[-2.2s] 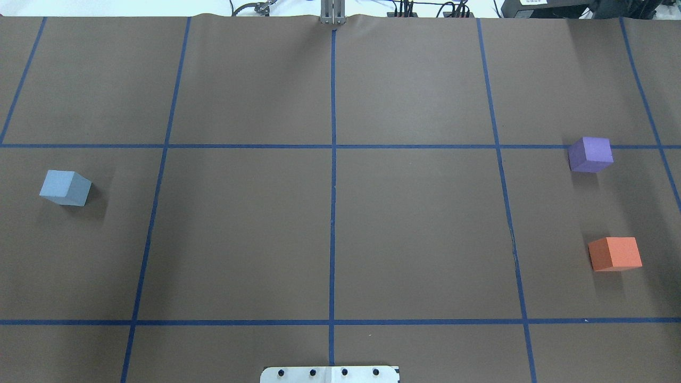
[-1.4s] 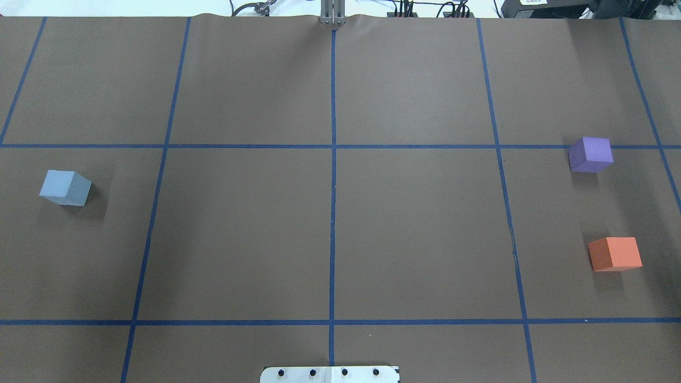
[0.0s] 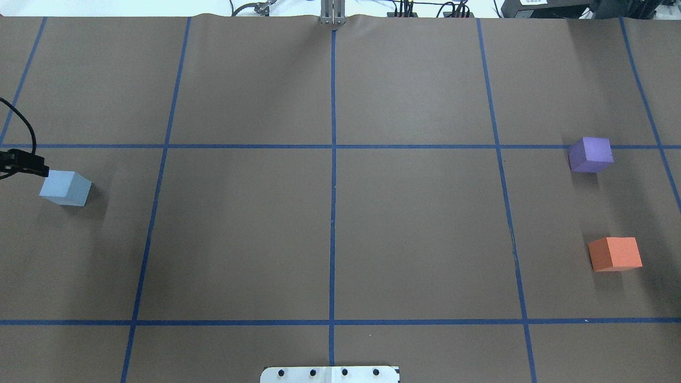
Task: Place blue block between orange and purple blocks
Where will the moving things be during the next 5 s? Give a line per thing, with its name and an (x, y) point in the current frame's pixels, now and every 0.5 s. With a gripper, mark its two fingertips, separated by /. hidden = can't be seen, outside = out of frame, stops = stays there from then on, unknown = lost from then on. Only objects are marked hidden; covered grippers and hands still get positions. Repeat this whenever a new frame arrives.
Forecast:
light blue block: (66, 188) (66, 188) (66, 188) (65, 189) (62, 188) (56, 175) (163, 148) (267, 144) (328, 172) (331, 185) (332, 188)
robot's left gripper: (1, 172)/(45, 172) (38, 184)/(79, 185) (40, 185)/(80, 189) (51, 187)/(85, 191) (53, 187)/(78, 188) (72, 152)/(100, 151) (190, 129)/(218, 125) (298, 151)/(324, 146) (316, 172)/(340, 168) (320, 185)/(343, 182) (318, 187)/(357, 183)
robot's right gripper: outside outside outside outside outside outside (671, 132)/outside (662, 120)/outside (650, 81)/outside (634, 36)/outside (597, 22)/(651, 37)

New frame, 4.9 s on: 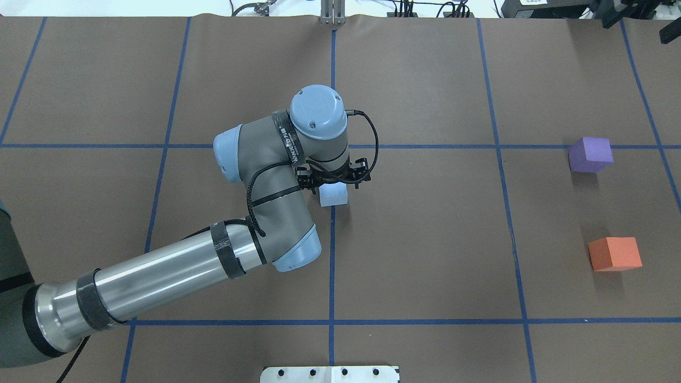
light blue block: (332, 188) (332, 188) (332, 188) (332, 188) (332, 188) (332, 188) (332, 188) (332, 187) (334, 184) (365, 159) (472, 134)
robot's left gripper: (317, 189)/(356, 184) (307, 157)/(348, 149) (209, 151)/(251, 144) (64, 155)/(110, 154) outside outside outside outside outside outside outside
robot's right gripper: (605, 23)/(659, 37) (543, 33)/(599, 48) (442, 89)/(500, 99) (341, 136)/(393, 140) (305, 158)/(350, 160) (311, 181)/(352, 177) (319, 193)/(357, 187) (319, 194)/(354, 189) (320, 189)/(344, 186) (349, 163)/(376, 160) (459, 136)/(487, 133)

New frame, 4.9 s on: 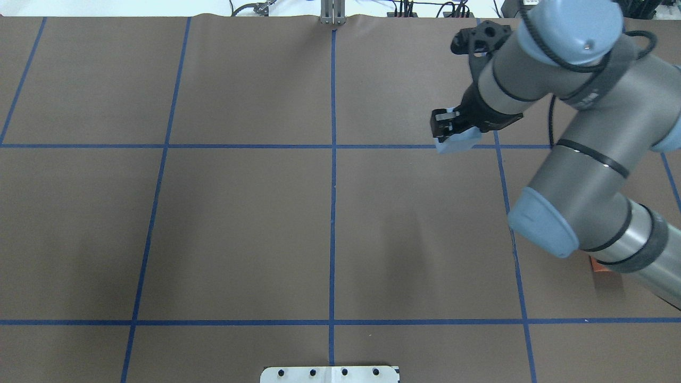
light blue block: (456, 133) (558, 139) (593, 158) (608, 181) (607, 196) (605, 203) stops
robot's right gripper: (439, 138)/(467, 134) (546, 145)/(572, 142) (584, 162)/(609, 161) (598, 183)/(623, 183) (592, 201)/(617, 201) (594, 206)/(618, 206) (587, 205)/(627, 204) (600, 185)/(642, 185) (669, 155)/outside outside outside

